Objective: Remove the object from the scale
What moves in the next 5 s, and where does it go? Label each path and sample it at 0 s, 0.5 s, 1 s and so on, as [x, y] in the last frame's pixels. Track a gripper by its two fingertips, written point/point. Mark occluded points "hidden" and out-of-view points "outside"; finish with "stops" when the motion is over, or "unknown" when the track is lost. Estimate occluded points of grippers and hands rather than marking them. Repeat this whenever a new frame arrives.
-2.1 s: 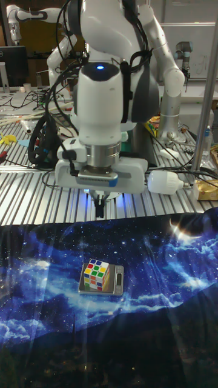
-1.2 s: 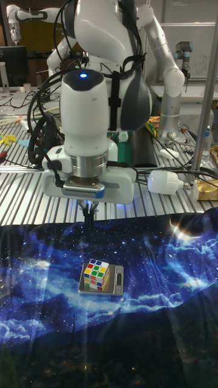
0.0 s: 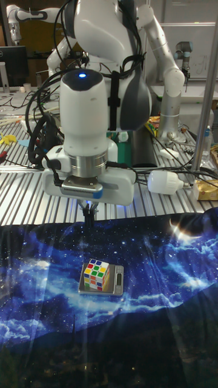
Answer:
robot gripper: [87, 226]/[92, 226] [88, 226]/[92, 227] [88, 226]/[92, 227] [88, 230]/[92, 231] [88, 236]/[92, 237] [88, 243]/[93, 244] [91, 249]/[95, 250] [92, 260]/[96, 261] [93, 268]/[97, 269] [94, 269]/[98, 270] [92, 269]/[101, 271]

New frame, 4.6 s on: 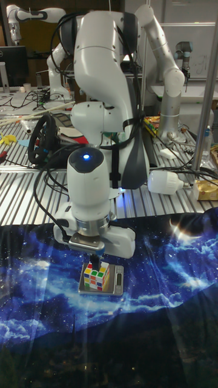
robot gripper: [94, 269]/[98, 270] [91, 269]/[101, 271] [88, 268]/[104, 272] [85, 267]/[108, 273] [80, 266]/[112, 274] [81, 268]/[112, 276] [81, 270]/[112, 278] [81, 271]/[112, 280] [81, 273]/[112, 281] [83, 273]/[110, 281] [84, 274]/[108, 280]

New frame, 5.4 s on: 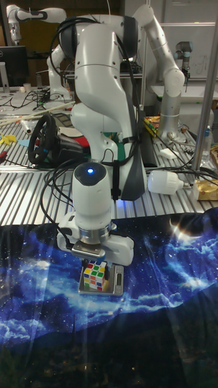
Rubik's cube: [96, 275] [100, 269] [104, 261] [108, 255] [110, 253] [110, 253] [109, 249] [107, 244] [106, 241] [106, 243] [106, 245]
robot gripper: [86, 274]/[107, 280] [90, 268]/[110, 273] [95, 259]/[115, 265] [99, 253]/[119, 258] [100, 251]/[120, 257] [101, 251]/[120, 257] [100, 247]/[119, 252] [98, 242]/[118, 247] [97, 239]/[116, 244] [97, 241]/[116, 246] [97, 243]/[116, 248]

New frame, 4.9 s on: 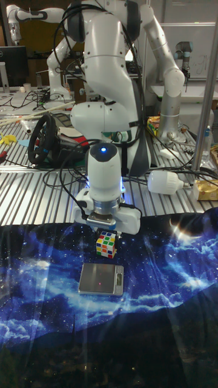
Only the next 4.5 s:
robot gripper: [97, 243]/[116, 248] [97, 244]/[117, 249] [96, 245]/[118, 250] [94, 245]/[119, 251] [93, 245]/[120, 251] [93, 240]/[121, 246] [93, 235]/[121, 241] [93, 231]/[121, 237] [90, 230]/[120, 236] [87, 230]/[119, 235]

